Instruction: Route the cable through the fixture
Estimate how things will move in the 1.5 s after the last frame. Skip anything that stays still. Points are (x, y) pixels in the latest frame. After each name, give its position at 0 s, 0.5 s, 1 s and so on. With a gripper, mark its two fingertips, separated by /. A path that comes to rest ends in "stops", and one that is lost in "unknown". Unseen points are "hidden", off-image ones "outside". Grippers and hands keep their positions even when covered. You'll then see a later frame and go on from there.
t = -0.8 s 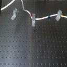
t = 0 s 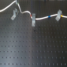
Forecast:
robot gripper: (17, 4)/(18, 4) (15, 5)/(16, 4) (13, 5)/(14, 4) (12, 5)/(13, 4)

